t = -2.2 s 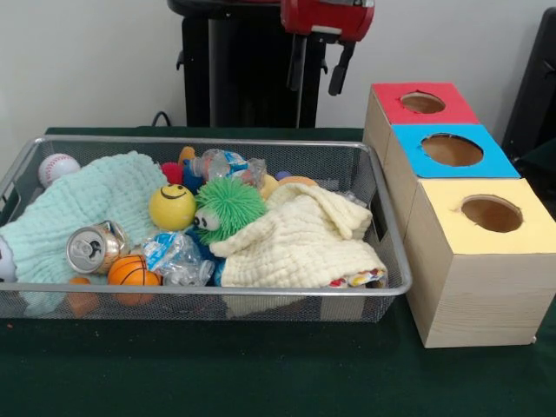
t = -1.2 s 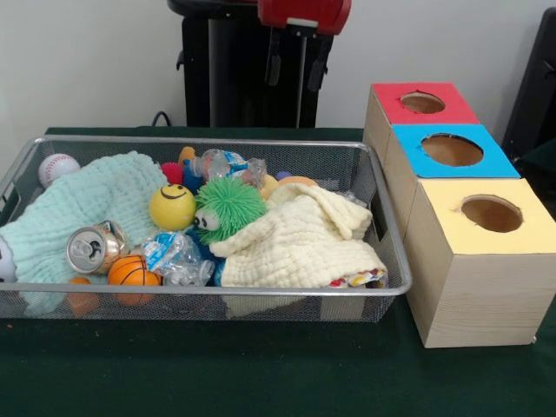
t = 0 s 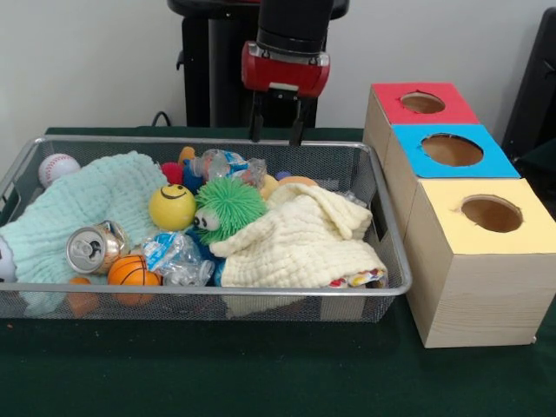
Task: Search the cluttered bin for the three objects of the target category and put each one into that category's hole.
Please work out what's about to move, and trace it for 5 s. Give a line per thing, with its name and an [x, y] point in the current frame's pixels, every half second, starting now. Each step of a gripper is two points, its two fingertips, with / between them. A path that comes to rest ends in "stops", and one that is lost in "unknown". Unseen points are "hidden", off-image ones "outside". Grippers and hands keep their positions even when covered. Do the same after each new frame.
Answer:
crushed clear plastic bottle: [228, 169] [225, 170] [221, 172] [219, 175] [220, 175] [222, 176] [227, 179] [236, 175] [247, 173] [252, 178] [253, 178]
gripper: [287, 145]/[256, 142] [261, 160]/[231, 155] [247, 168]/[219, 163] [248, 179]/[221, 175] [247, 172]/[217, 166] [256, 170]/[224, 164] [266, 170]/[235, 166] [257, 168]/[257, 168] [266, 180]/[266, 180] [268, 175]/[268, 175] [297, 160]/[270, 156]

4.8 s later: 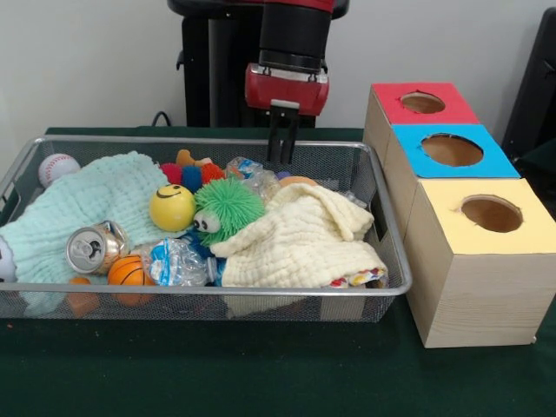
crushed clear plastic bottle: [253, 178] [253, 178] [253, 178] [253, 178] [249, 181] [247, 190] [250, 192] [255, 181] [286, 152] [303, 138] [341, 126]
gripper: [273, 165]/[273, 165] [306, 155]/[277, 152] [305, 150]/[276, 145] [287, 154]/[258, 148] [258, 175]/[228, 168] [250, 195]/[221, 189] [248, 196]/[238, 194] [257, 186]/[246, 184] [293, 152]/[283, 150] [299, 135]/[288, 132] [341, 119]/[328, 118]

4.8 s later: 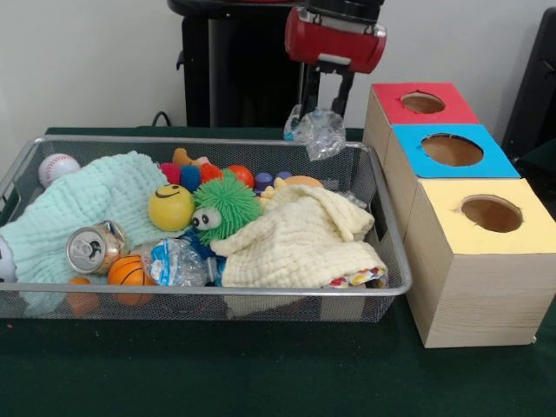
crushed clear plastic bottle: [316, 132] [377, 118] [419, 115] [465, 107] [499, 111] [505, 131] [488, 132] [471, 133] hidden hidden hidden
gripper: [322, 126]/[309, 124] [374, 112]/[362, 112] [422, 113]/[409, 114] [464, 98]/[454, 100] [503, 99]/[493, 102] [503, 126]/[494, 129] [489, 128]/[481, 130] [467, 127]/[466, 128] [465, 130]/[435, 133] [458, 127]/[427, 131] [438, 110]/[409, 112]

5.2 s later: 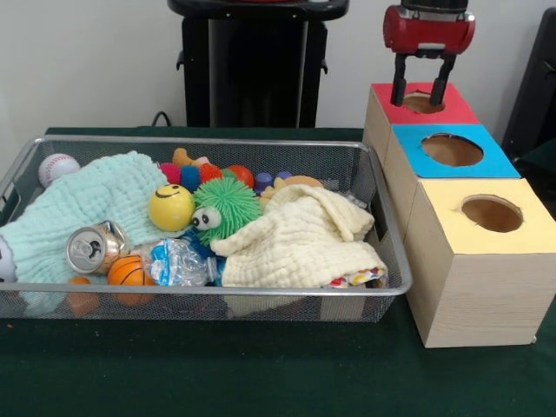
gripper: [431, 106]/[402, 107] [394, 112]/[363, 107] [327, 132]/[293, 125] [277, 157]/[243, 150] [266, 190]/[233, 183] [262, 215]/[227, 209] [255, 230]/[221, 225] [242, 231]/[208, 225] [217, 225]/[183, 218] [190, 224]/[156, 216] [183, 245]/[150, 237]

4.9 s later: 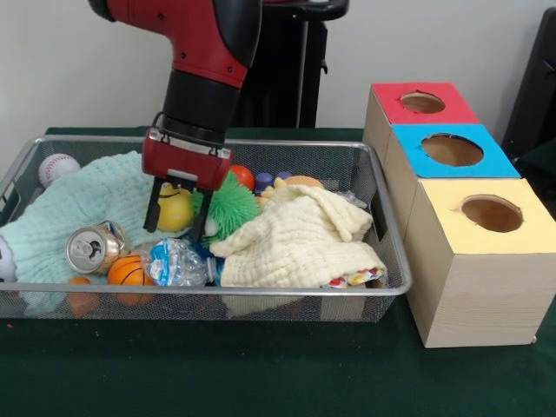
flattened blue-label plastic bottle: [177, 262] [178, 264] [180, 265] [181, 265] [183, 264] [184, 262] [199, 256] [269, 235] [305, 207] [280, 185] [279, 149]
gripper: [184, 239]/[151, 231] [187, 256]/[154, 250] [192, 260]/[159, 254] [189, 260]/[155, 256] [191, 257]/[157, 254] [183, 252]/[168, 251] [189, 248]/[175, 247] [243, 213]/[243, 213] [320, 168]/[320, 168] [275, 150]/[275, 150] [277, 120]/[277, 120]

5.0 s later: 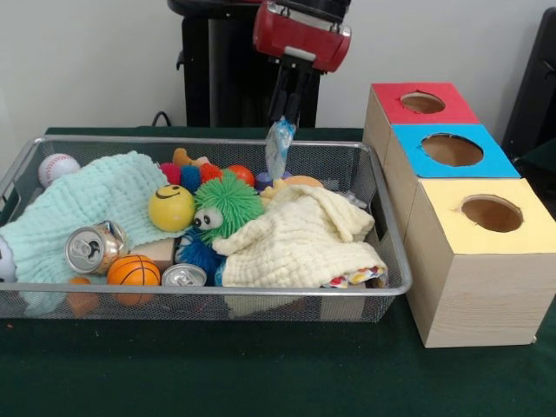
flattened blue-label plastic bottle: [279, 149] [321, 127] [392, 97] [443, 75] [453, 78] [443, 109] [440, 137] [443, 143] [443, 143] [443, 145] [446, 150]
gripper: [278, 119]/[278, 119] [321, 100]/[321, 100] [391, 73]/[391, 73] [446, 43]/[446, 43] [448, 51]/[448, 51] [437, 77]/[437, 77] [436, 92]/[436, 92] [449, 102]/[449, 102] [463, 104]/[463, 104] [442, 119]/[442, 119] [428, 146]/[428, 146]

